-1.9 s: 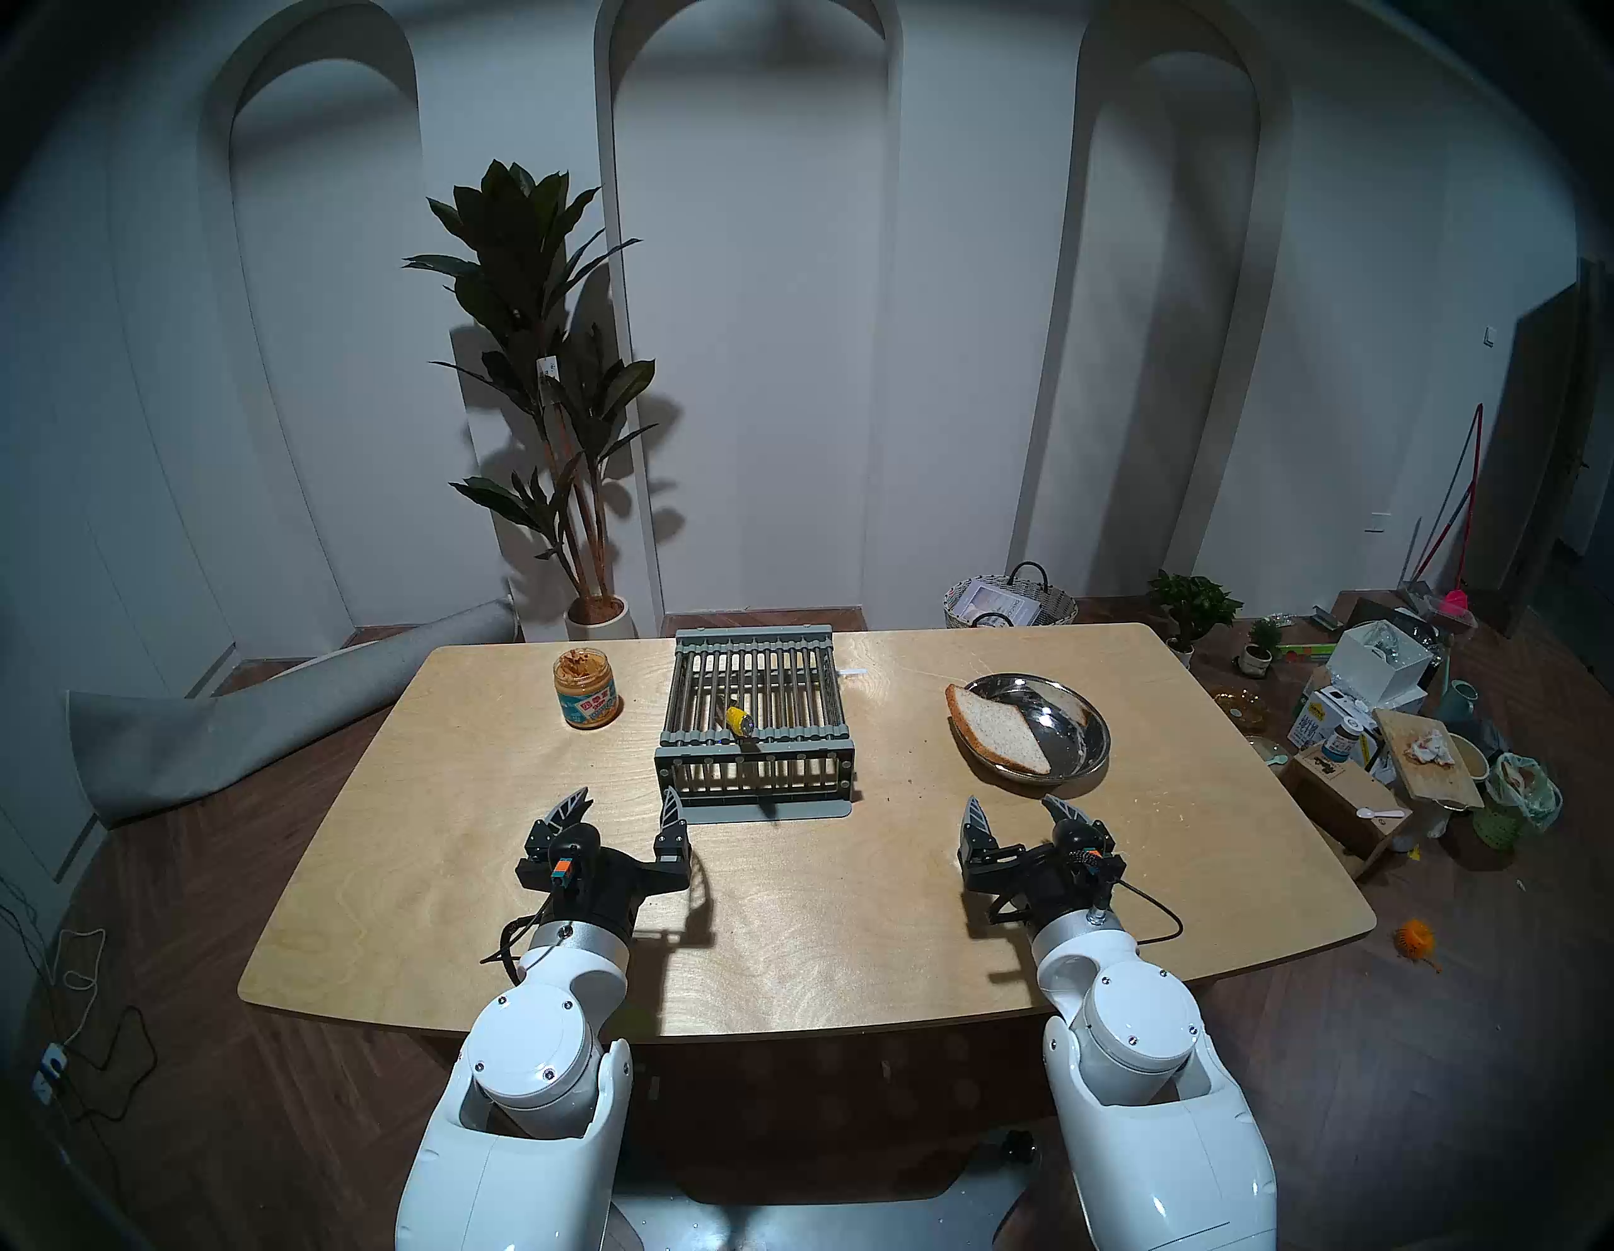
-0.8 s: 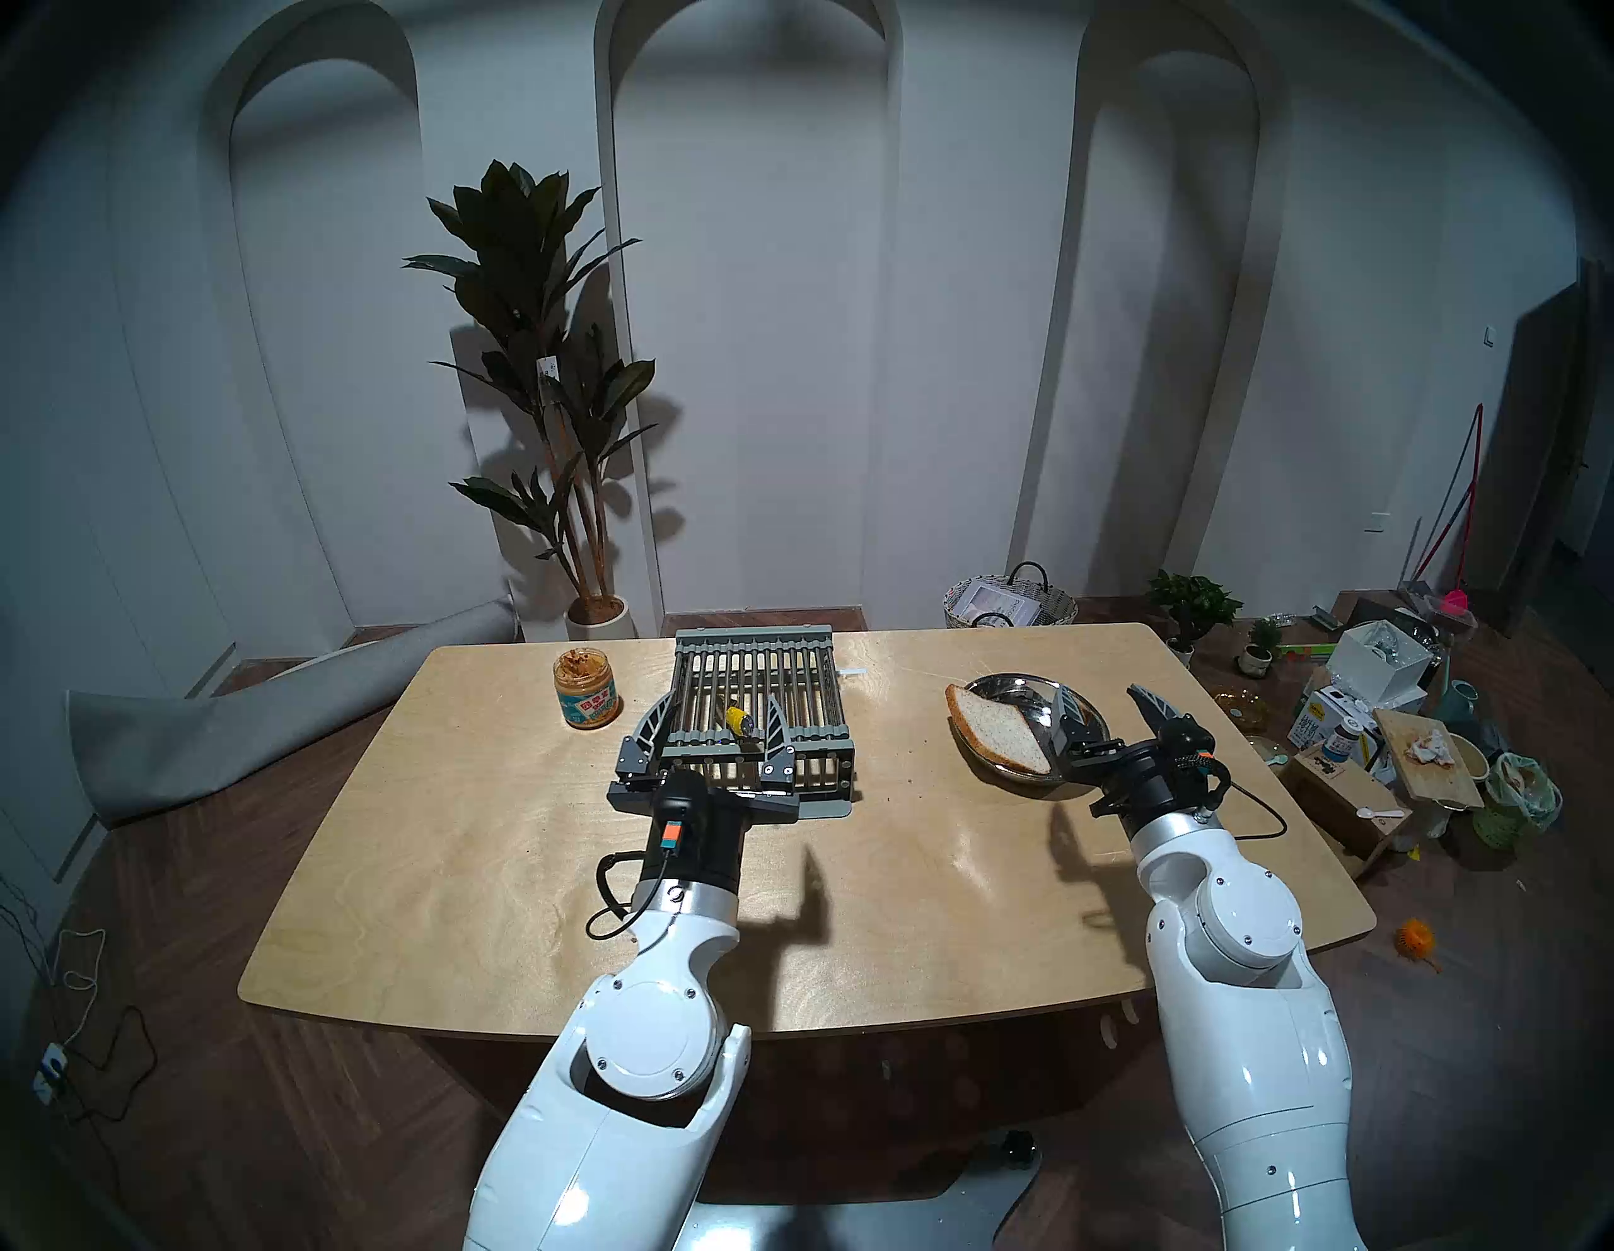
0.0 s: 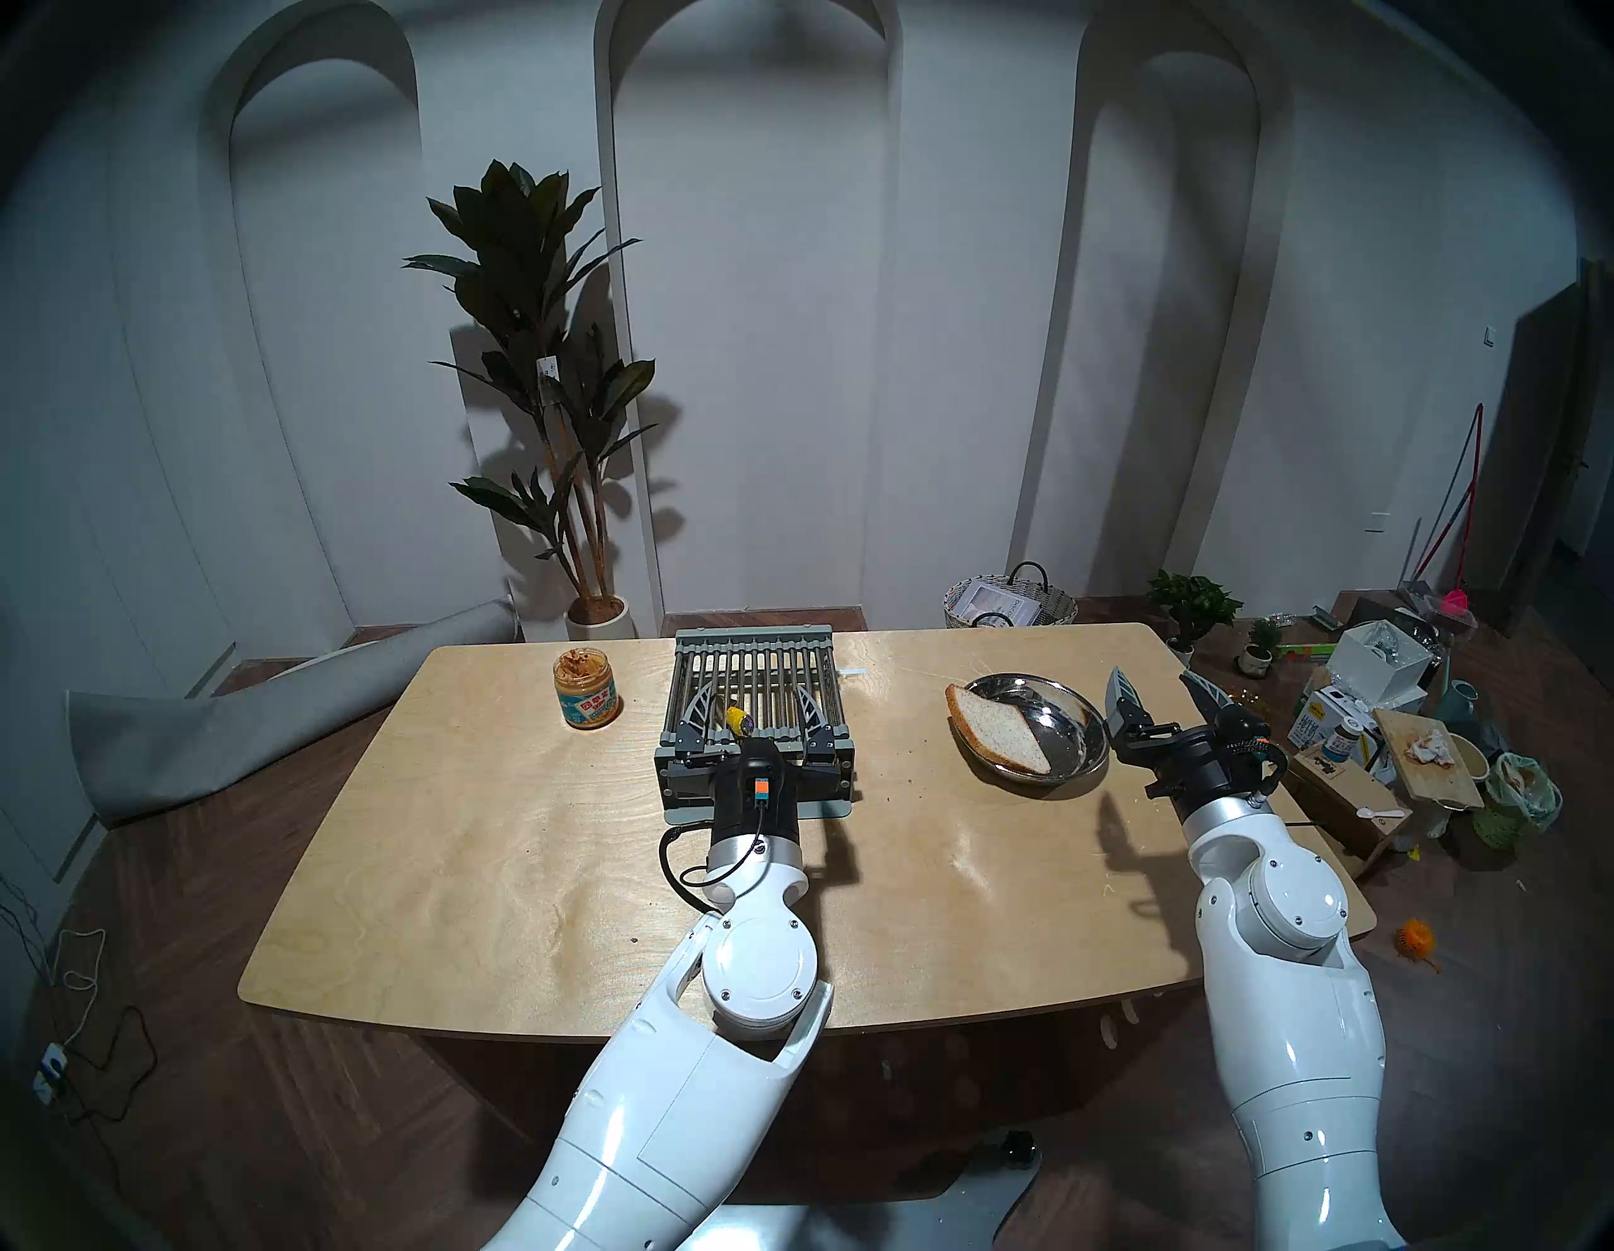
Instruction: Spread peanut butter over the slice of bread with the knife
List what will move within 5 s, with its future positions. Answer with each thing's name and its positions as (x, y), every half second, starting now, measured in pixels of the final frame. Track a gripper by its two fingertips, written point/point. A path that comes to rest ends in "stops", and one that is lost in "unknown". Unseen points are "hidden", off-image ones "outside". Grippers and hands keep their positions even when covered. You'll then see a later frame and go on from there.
knife with yellow handle: (746, 741) (746, 741) (746, 741) (746, 741) (746, 741) (746, 741) (746, 741) (746, 741) (737, 735) (744, 726) (755, 700)
robot's left gripper: (709, 686)/(790, 689) (689, 689)/(764, 682) (687, 700)/(759, 681) (696, 695)/(767, 671) (698, 710)/(769, 689) (698, 705)/(769, 686) (696, 704)/(762, 687) (694, 702)/(743, 690) (711, 695)/(730, 690) (725, 683)/(737, 681) (733, 656)/(743, 654)

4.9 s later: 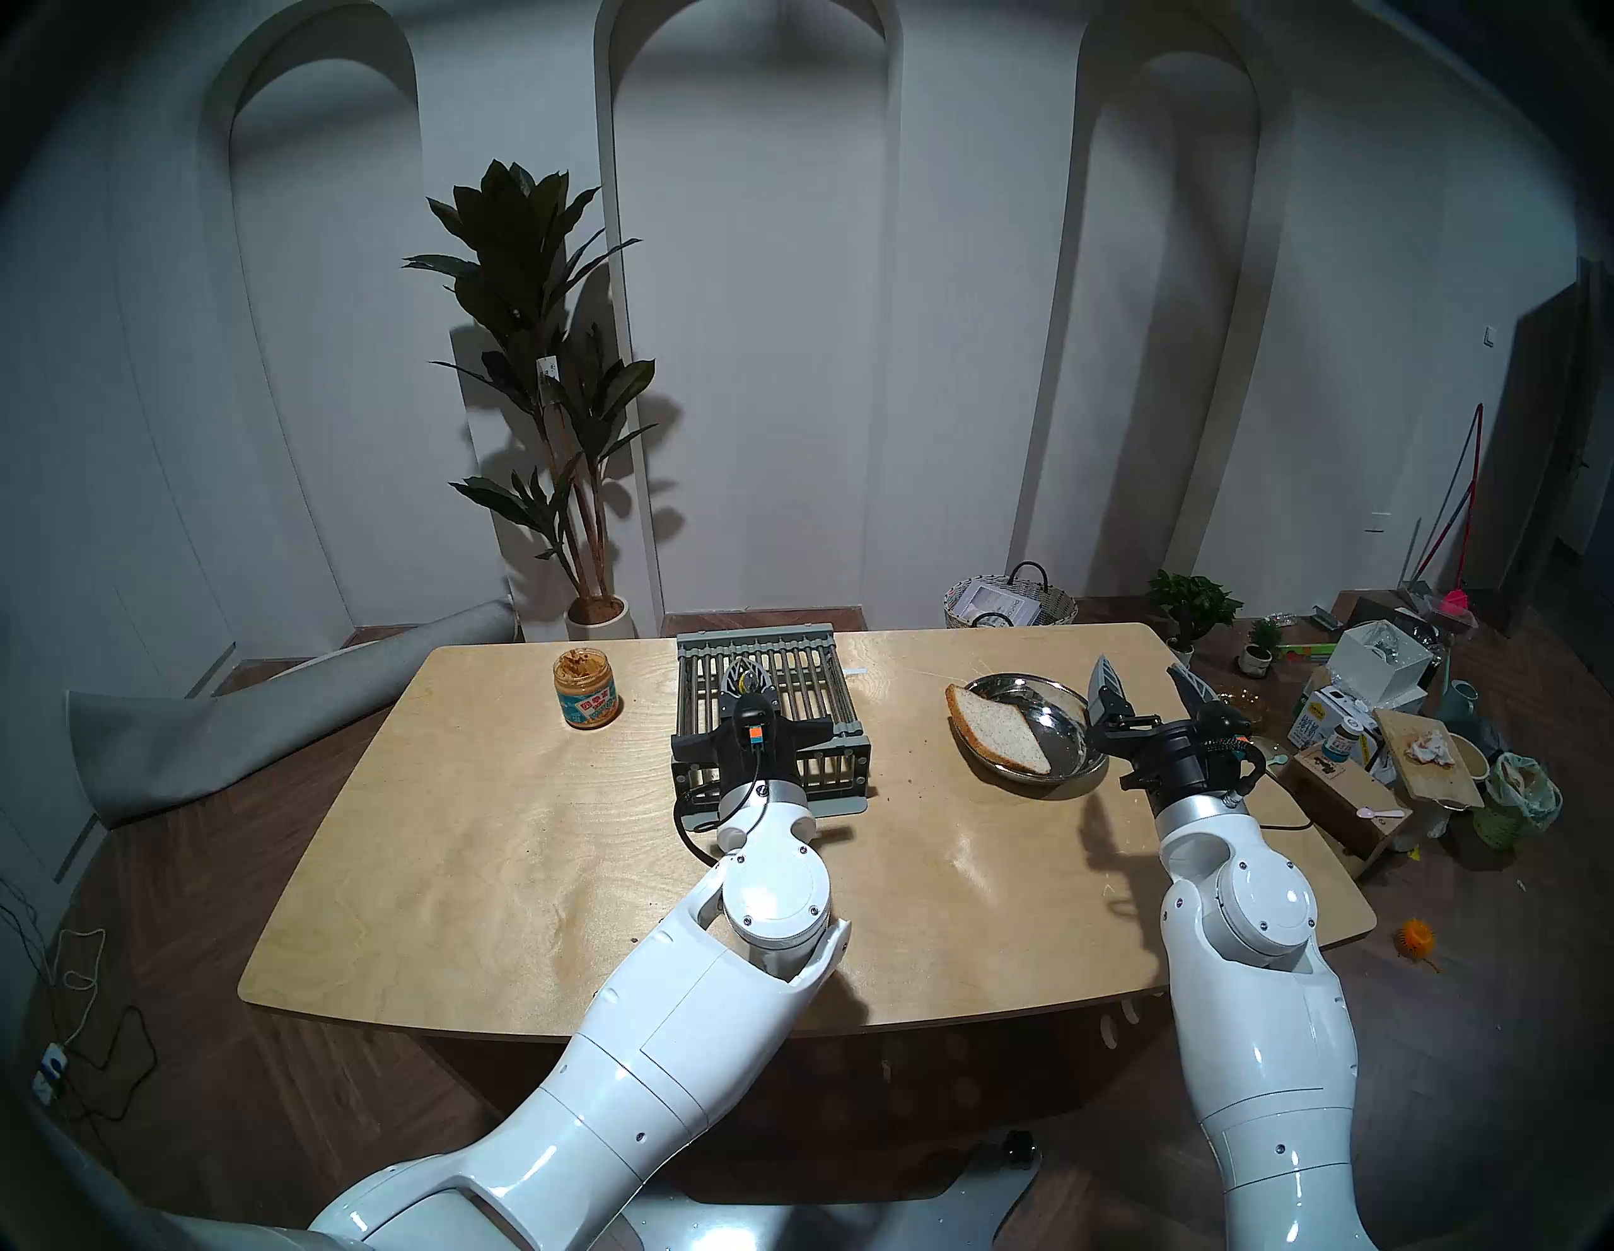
knife with yellow handle: (754, 706) (761, 675) (760, 634) (704, 590) (659, 593) (640, 614) (632, 616) (627, 609) (622, 611) (615, 618) (608, 625)
robot's left gripper: (733, 660)/(743, 659) (739, 637)/(748, 636) (748, 578)/(758, 578) (686, 540)/(695, 542) (654, 562)/(661, 567) (662, 606)/(667, 612) (659, 582)/(663, 589) (656, 586)/(660, 591) (655, 591)/(658, 596) (646, 597)/(649, 602) (639, 602)/(643, 607)
robot's right gripper: (1160, 661)/(1092, 654) (1158, 666)/(1091, 658) (1147, 671)/(1081, 663) (1111, 667)/(1045, 662) (1067, 665)/(999, 664) (1071, 666)/(1002, 664) (1082, 666)/(1010, 662) (1081, 664)/(1008, 660) stops

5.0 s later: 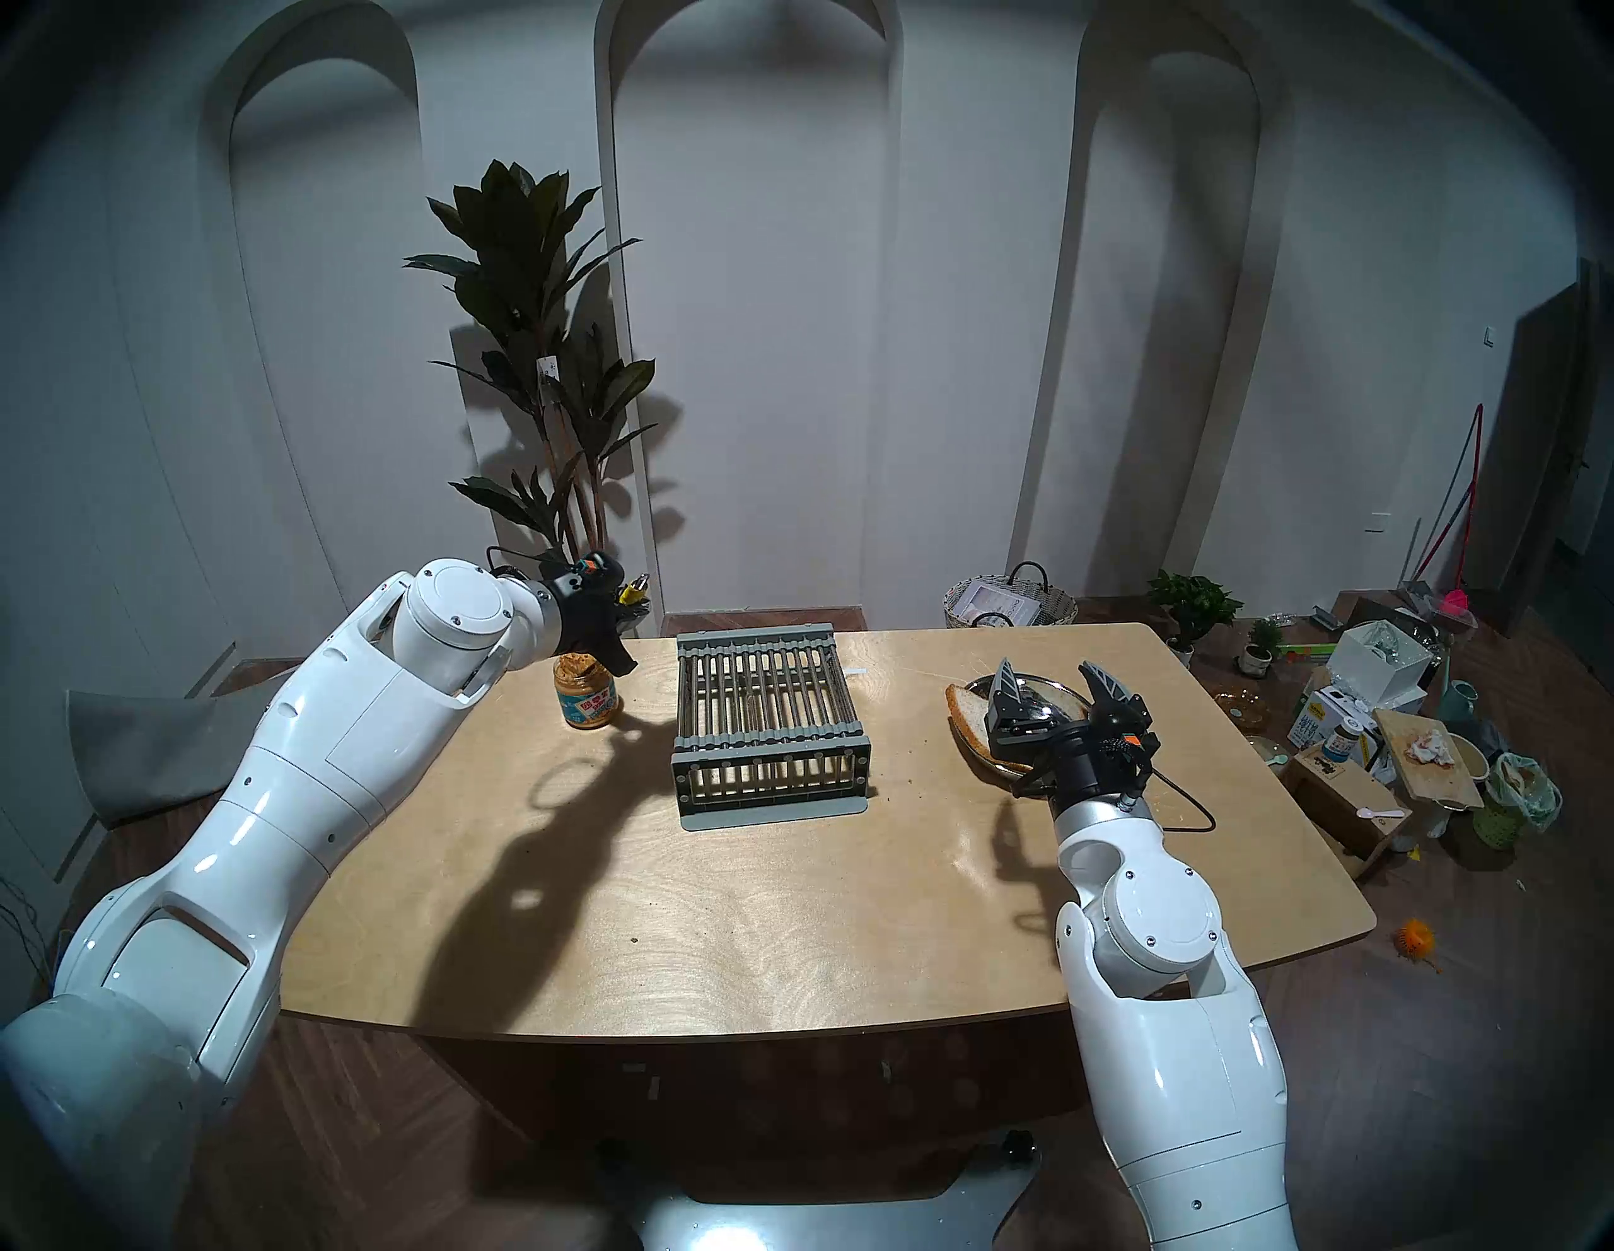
knife with yellow handle: (608, 625) (601, 640) (595, 652) (592, 655) (592, 653) (600, 650) (597, 647) (595, 641) (593, 629) stops

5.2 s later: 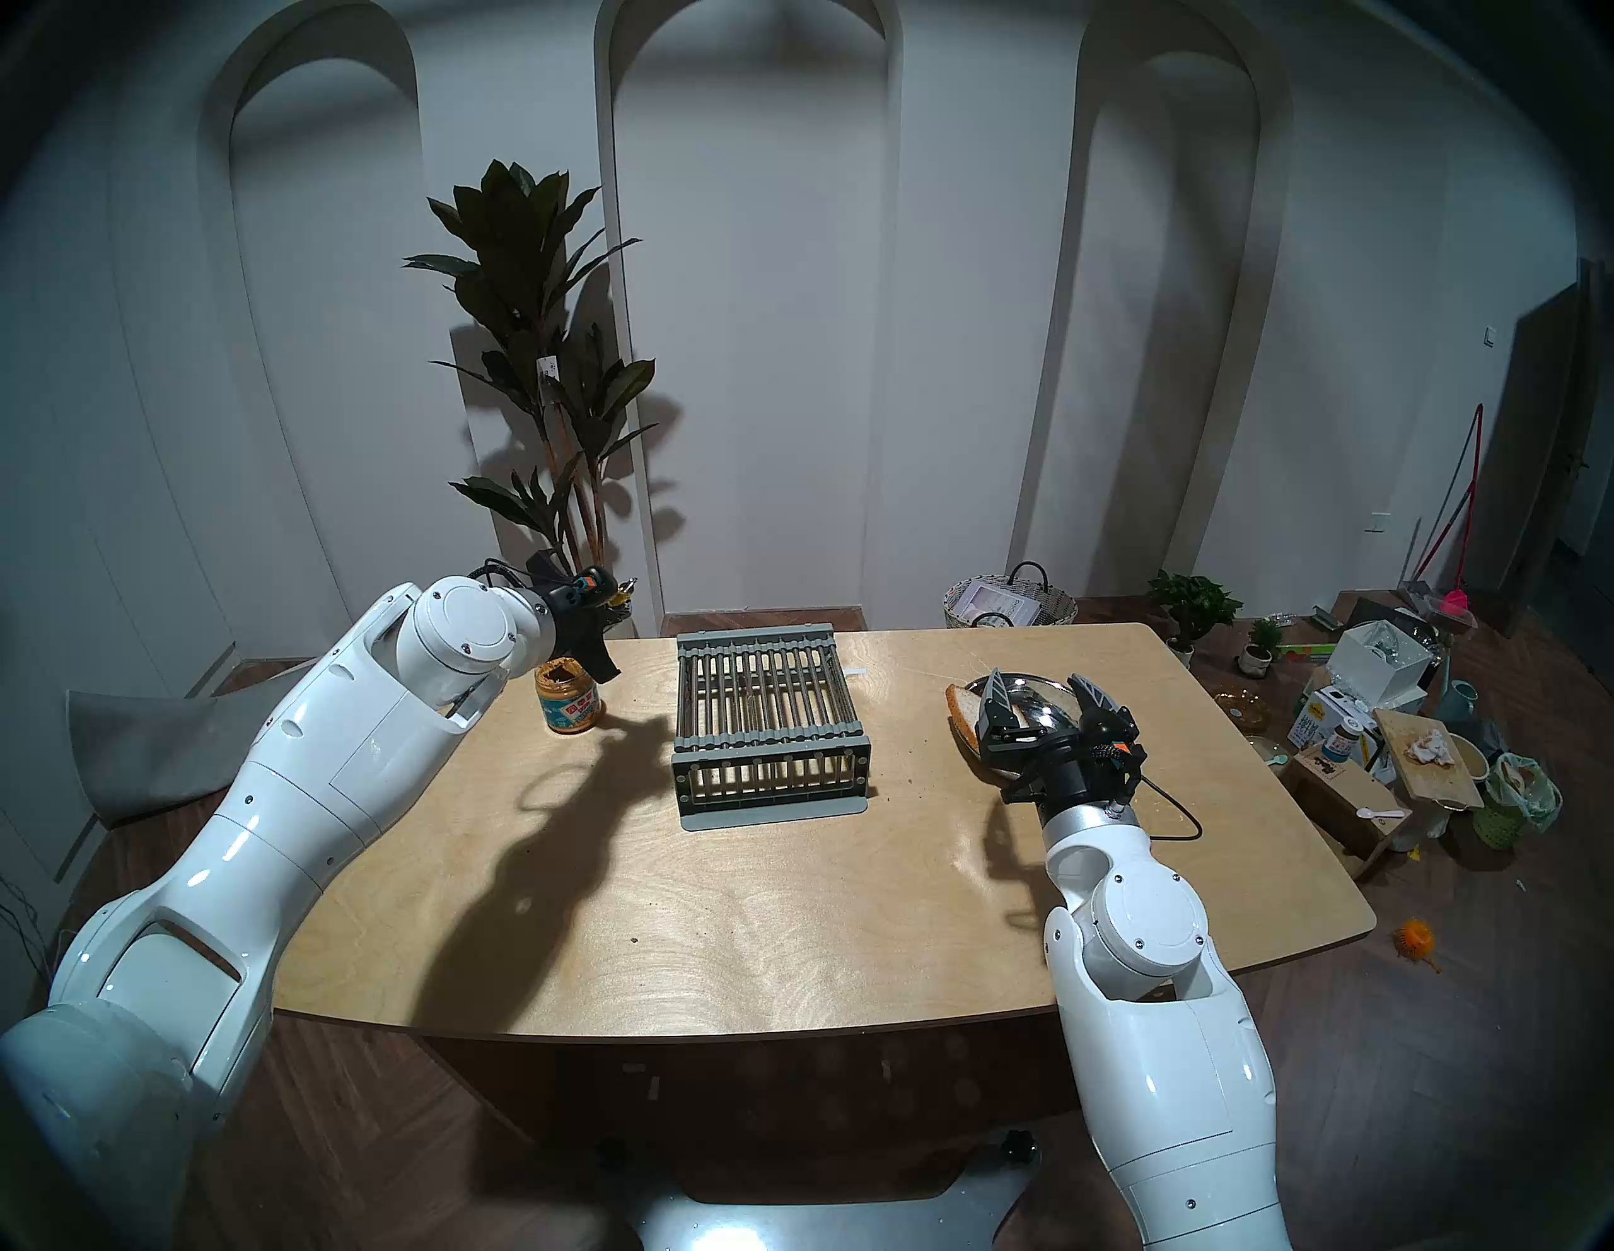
knife with yellow handle: (593, 628) (595, 636) (600, 633) (615, 626) (670, 593) (752, 544) (803, 520) (857, 521) (891, 530) (925, 539) (939, 551)
robot's left gripper: (620, 602)/(623, 607) (625, 606)/(628, 610) (624, 600)/(626, 605) (631, 591)/(633, 596) (695, 542)/(697, 547) (785, 495)/(789, 501) (827, 464)/(833, 470) (874, 473)/(880, 476) (891, 466)/(896, 466) stops
robot's right gripper: (1060, 673)/(987, 669) (1069, 673)/(996, 668) (1072, 673)/(999, 668) (1074, 674)/(1001, 668) (1079, 675)/(1006, 670) (1119, 656)/(1045, 651) (1182, 632)/(1110, 629) (1200, 684)/(1136, 675) (1181, 734)/(1123, 720) (1157, 743)/(1104, 724) (1139, 757)/(1090, 732)

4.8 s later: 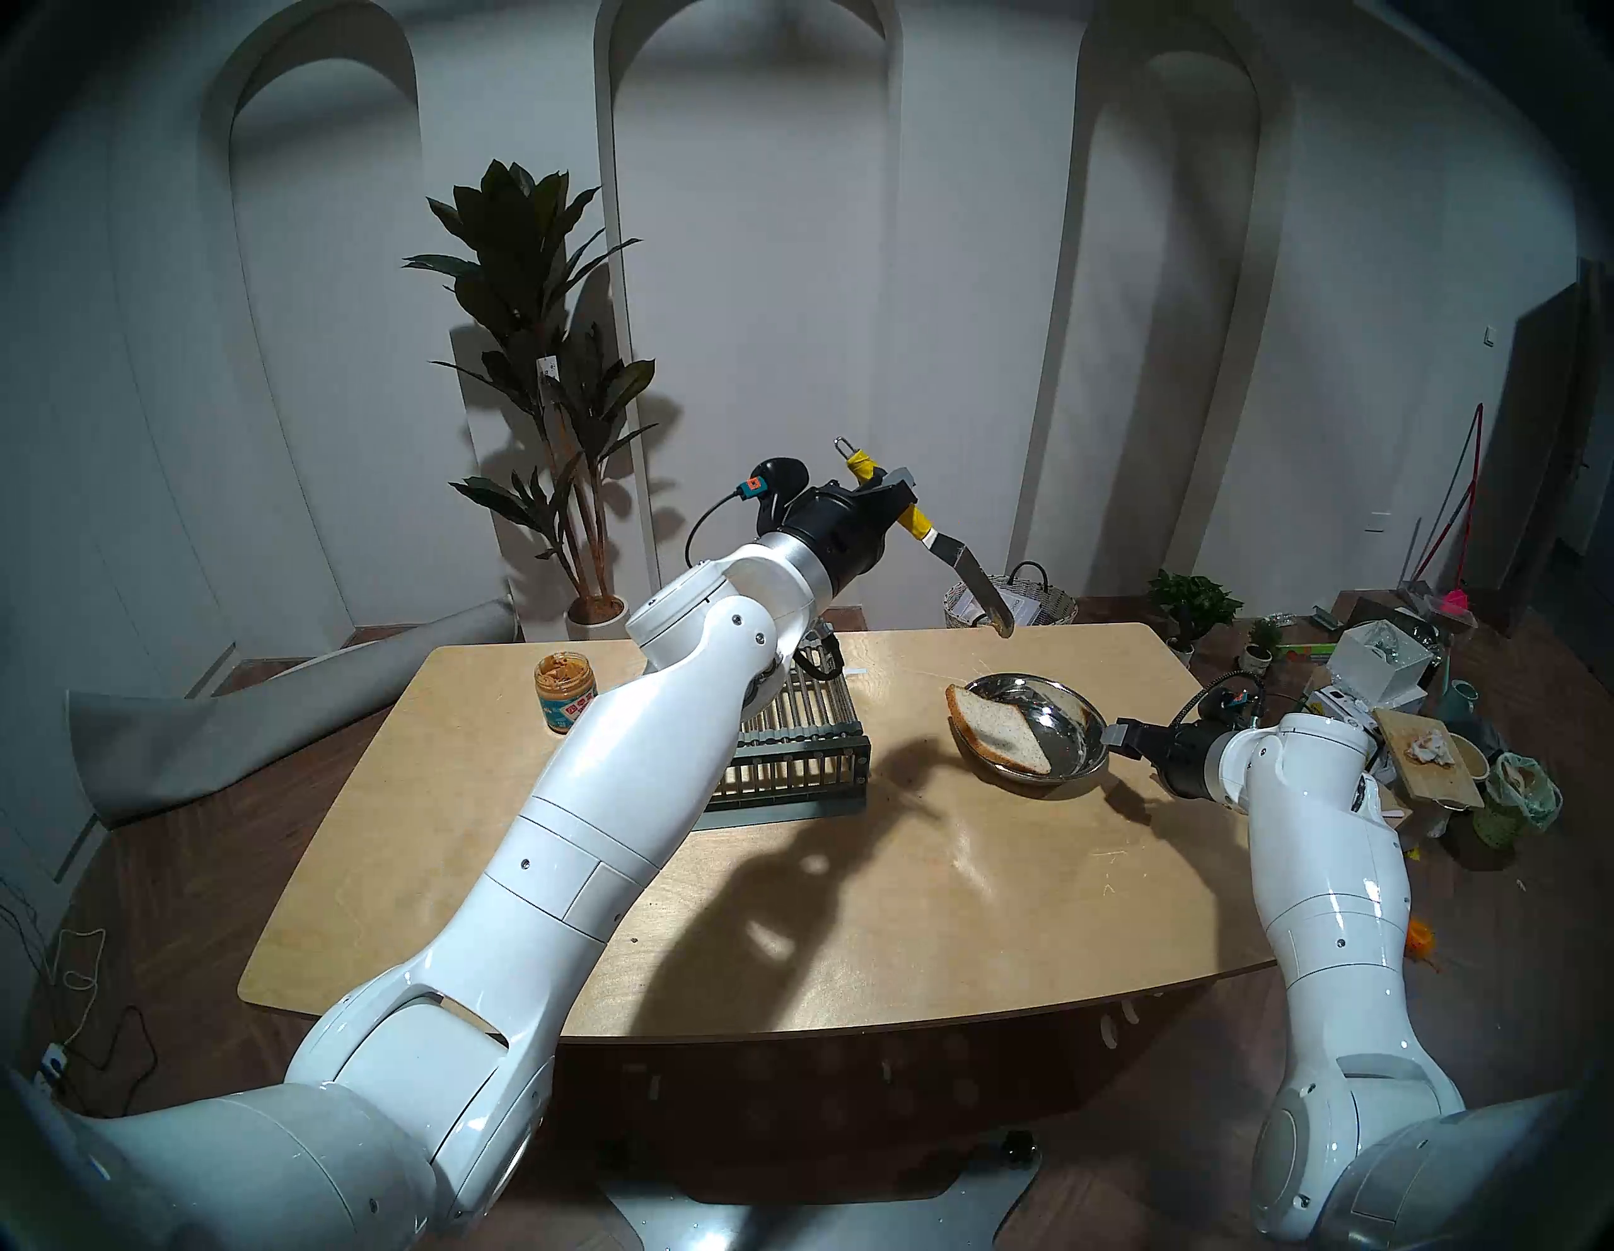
knife with yellow handle: (938, 542) (940, 565) (942, 586) (946, 603) (951, 620) (959, 639) (967, 657) (957, 672) (943, 686) (957, 680) (976, 686)
slice of bread: (996, 731) (996, 731) (997, 732) (999, 733) (1001, 734) (1001, 740) (1001, 745) (1007, 750) (1015, 753) stops
robot's left gripper: (898, 471)/(902, 469) (897, 487)/(901, 485) (897, 530)/(899, 528) (901, 556)/(904, 553) (899, 570)/(902, 567) (874, 601)/(877, 598) (904, 609)/(906, 606) (893, 627)/(896, 623) (883, 641)/(886, 637) (904, 642)/(907, 639) (925, 647)/(928, 644)
robot's right gripper: (1144, 757)/(1094, 734) (1136, 753)/(1087, 727) (1120, 755)/(1072, 729) (1106, 763)/(1070, 743) (1100, 755)/(1078, 743) (1096, 751)/(1081, 744) (1088, 747)/(1081, 743) (1095, 743)/(1093, 743) (1104, 763)/(1103, 761) stops

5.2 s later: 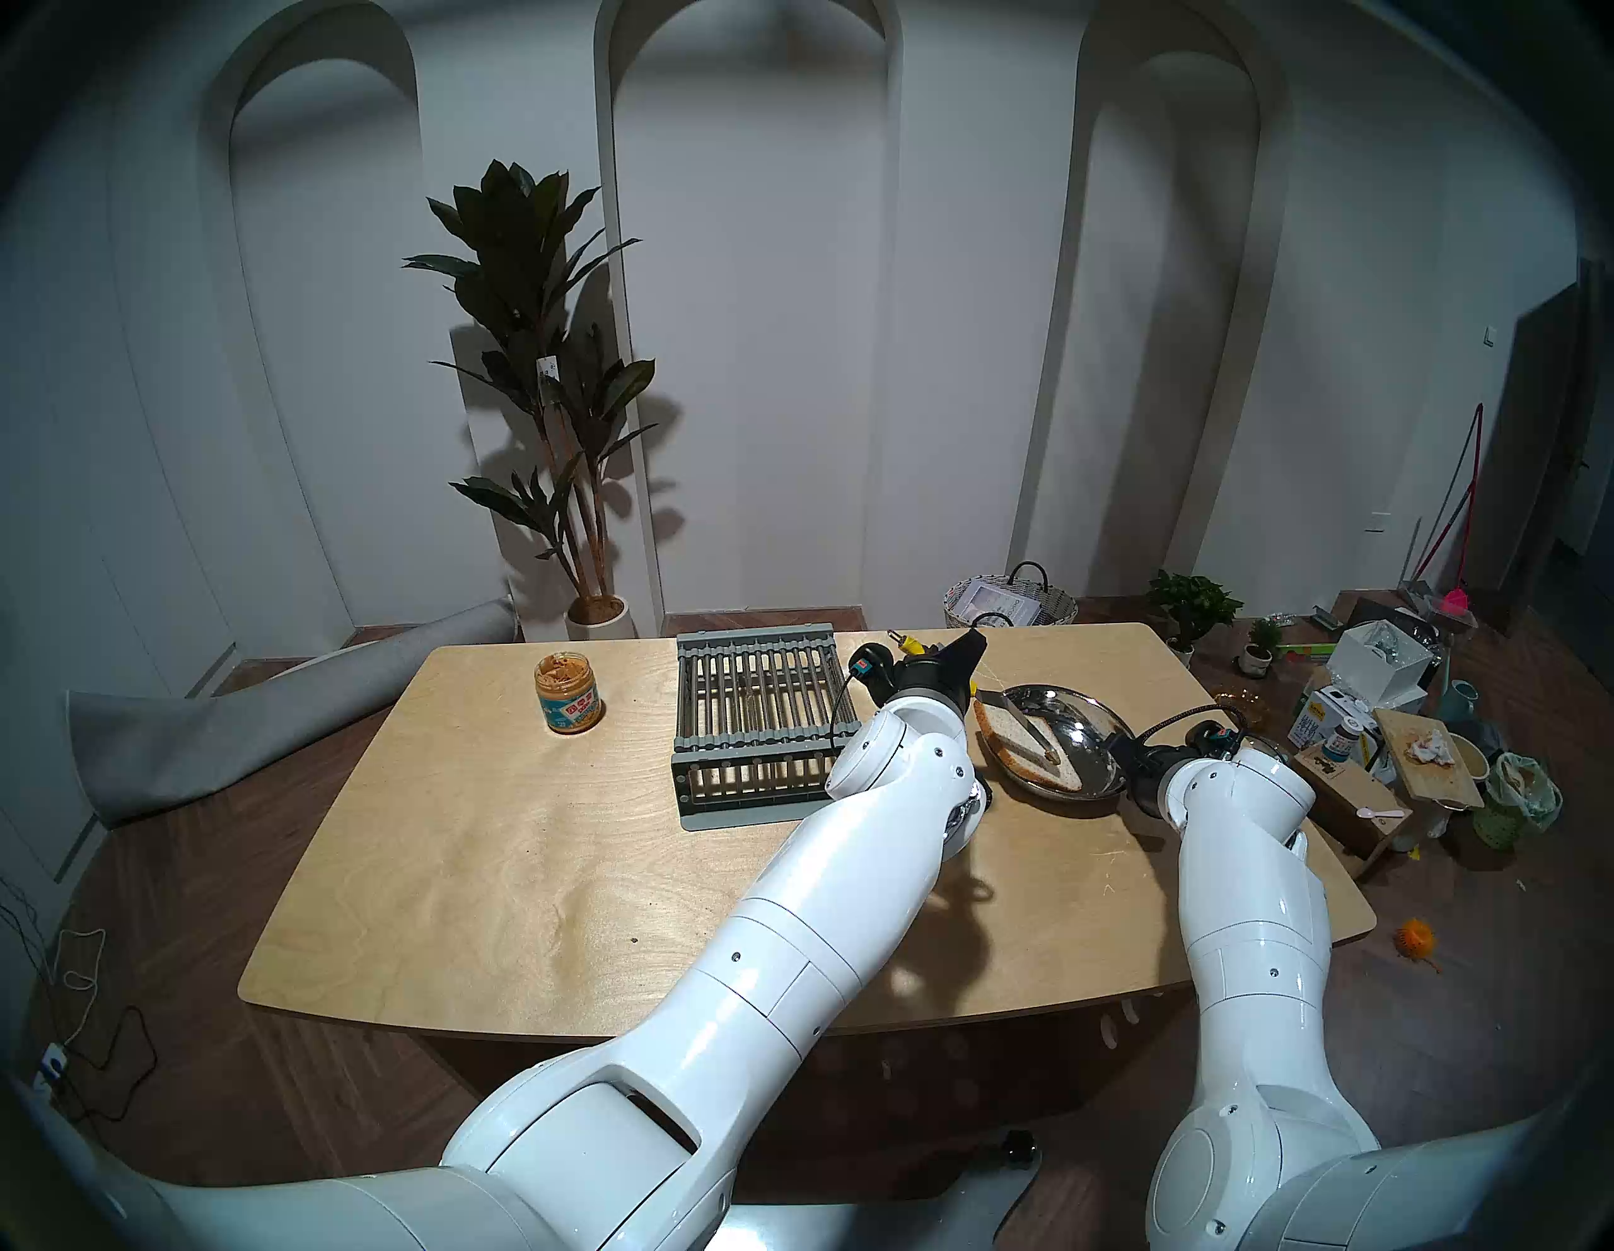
knife with yellow handle: (984, 694) (991, 694) (989, 700) (980, 700) (968, 702) (959, 706) (955, 706) (955, 705) (959, 701) (958, 694) (951, 689)
robot's left gripper: (932, 652)/(935, 648) (943, 651)/(946, 648) (944, 660)/(947, 657) (940, 656)/(943, 653) (920, 666)/(923, 663) (907, 671)/(911, 668) (897, 675)/(900, 672) (898, 670)/(901, 667) (906, 667)/(910, 664) (907, 661)/(910, 657) (892, 649)/(895, 645)

